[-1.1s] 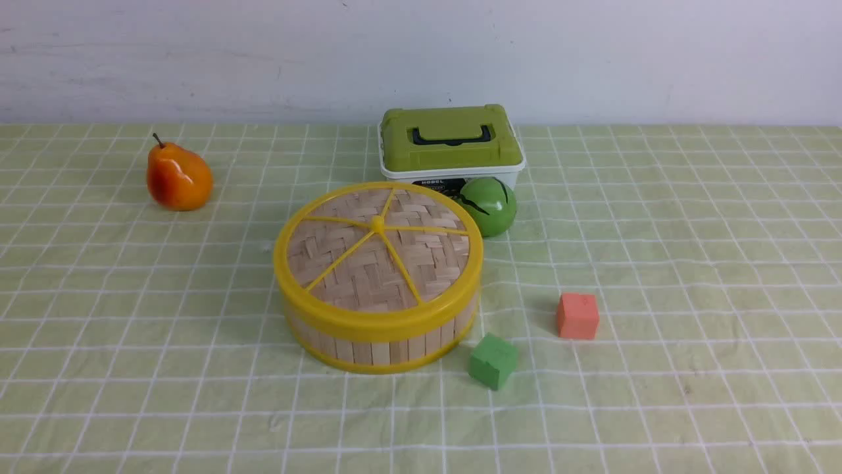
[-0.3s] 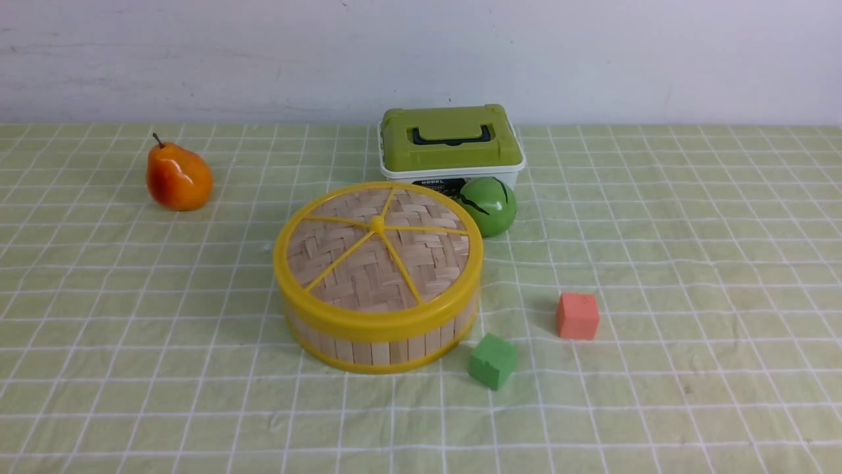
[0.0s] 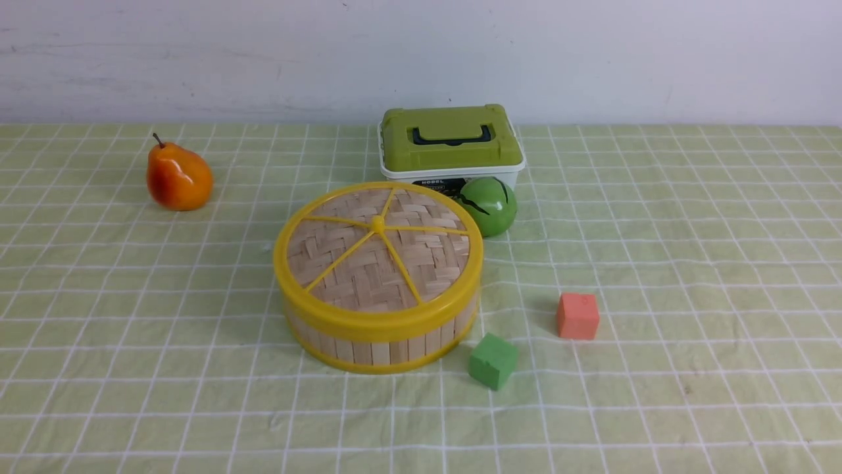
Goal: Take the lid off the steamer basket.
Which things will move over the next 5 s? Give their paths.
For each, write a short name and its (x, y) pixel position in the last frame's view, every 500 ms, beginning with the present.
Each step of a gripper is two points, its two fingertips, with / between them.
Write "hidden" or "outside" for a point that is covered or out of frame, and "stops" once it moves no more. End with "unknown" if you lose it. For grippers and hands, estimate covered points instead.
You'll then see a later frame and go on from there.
yellow-rimmed woven bamboo steamer lid: (379, 259) (379, 259) (379, 259) (379, 259) (379, 259) (379, 259) (379, 259) (379, 259) (378, 259) (318, 245) (138, 207)
robot's left gripper: outside outside outside outside outside (212, 75)/(212, 75) (322, 189)/(322, 189) (355, 201)/(387, 206) (365, 224)/(387, 228) (371, 153)/(383, 155) (123, 126)/(139, 128)

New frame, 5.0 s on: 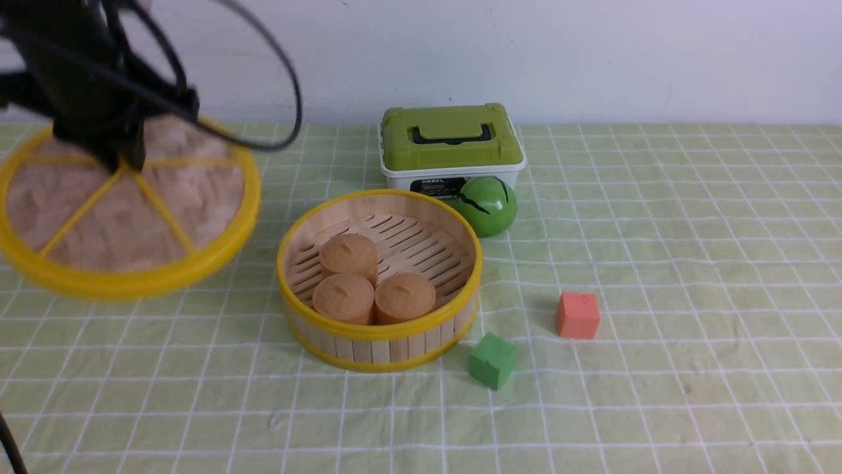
yellow-rimmed woven bamboo steamer lid: (126, 204) (174, 308) stops
robot's left gripper: (120, 155)/(136, 156) (163, 278)/(177, 277) (79, 74)/(120, 65) outside outside outside outside stops

